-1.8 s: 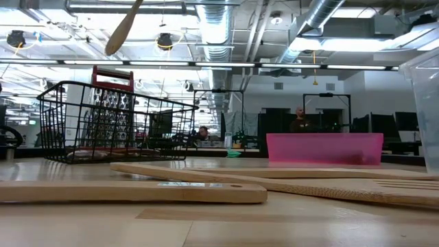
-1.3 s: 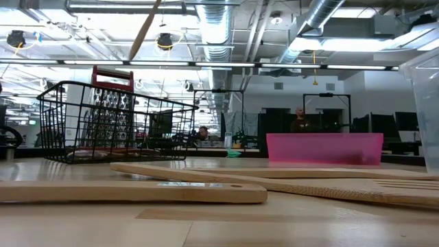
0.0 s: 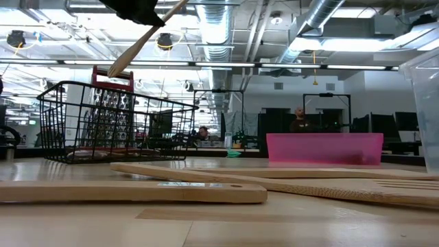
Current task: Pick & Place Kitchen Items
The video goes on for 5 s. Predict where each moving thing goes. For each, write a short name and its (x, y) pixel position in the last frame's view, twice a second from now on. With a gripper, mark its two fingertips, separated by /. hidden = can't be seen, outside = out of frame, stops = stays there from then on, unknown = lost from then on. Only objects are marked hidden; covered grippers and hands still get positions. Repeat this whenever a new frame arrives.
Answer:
wooden fork: (142, 42) (142, 42) (141, 43) (146, 51) (147, 70) (131, 108) (124, 120) (125, 120) (121, 123) (121, 126) (120, 129)
robot's left gripper: (160, 23)/(162, 24) (160, 24)/(162, 25) (160, 24)/(161, 25) (160, 25)/(161, 26) (163, 54)/(165, 54) (146, 102)/(148, 102) (144, 107)/(146, 107) (146, 108)/(147, 107) (141, 112)/(144, 112) (142, 111)/(147, 112) (165, 39)/(169, 29)

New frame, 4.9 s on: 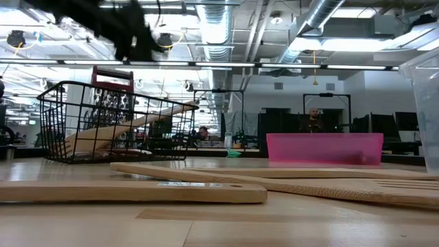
wooden spoon: (130, 192) (130, 192) (130, 192) (130, 192) (130, 192) (130, 192) (130, 192) (129, 192) (124, 189) (113, 180) (107, 176)
robot's left gripper: (160, 64)/(167, 58) outside (60, 3)/outside outside outside outside outside outside outside (4, 175)/outside outside

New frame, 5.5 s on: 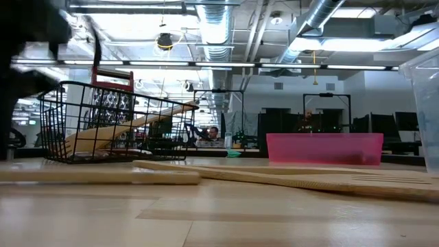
wooden spoon: (98, 177) (94, 178) (94, 178) (94, 179) (93, 170) (69, 110) (17, 6) hidden hidden hidden (33, 3)
robot's left gripper: outside (67, 49)/(28, 22) (119, 137)/(78, 132) (131, 182)/(109, 195) (118, 199)/(113, 203) (132, 97)/(129, 94) outside outside outside outside outside

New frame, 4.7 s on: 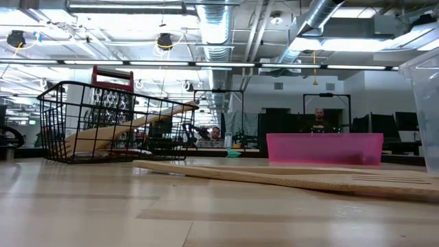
wooden spoon: hidden (33, 3) (55, 7) hidden hidden hidden hidden hidden hidden hidden hidden
robot's right gripper: outside outside outside outside outside outside/(293, 4) stops

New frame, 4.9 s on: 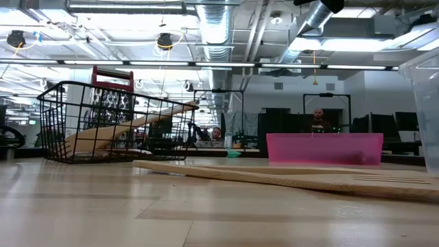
wooden spoon: hidden hidden hidden hidden (129, 19) (134, 55) (136, 94) (127, 108) (123, 117) (118, 126) (116, 132)
robot's left gripper: outside outside outside outside outside (192, 43)/(195, 43) (187, 76)/(189, 76) (179, 89)/(182, 89) (178, 90)/(181, 90) (177, 90)/(182, 90) (177, 71)/(187, 69)

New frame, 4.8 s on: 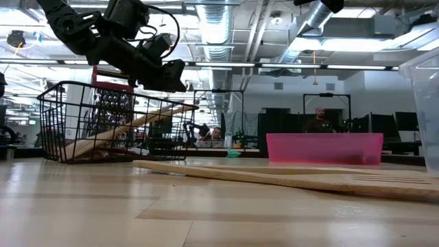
flat wooden spatula: (310, 172) (310, 172) (310, 172) (310, 172) (310, 172) (299, 159) (288, 146) (288, 44) hidden hidden hidden
robot's left gripper: (176, 90)/(184, 90) (168, 0)/outside outside outside outside outside outside outside outside outside outside
robot's right gripper: outside/(293, 5) (285, 0)/(288, 12) (267, 71)/(267, 77) (286, 134)/(275, 133) (299, 177)/(287, 169) (289, 173)/(285, 171) (266, 148)/(264, 147) (240, 28)/(241, 35) outside outside outside

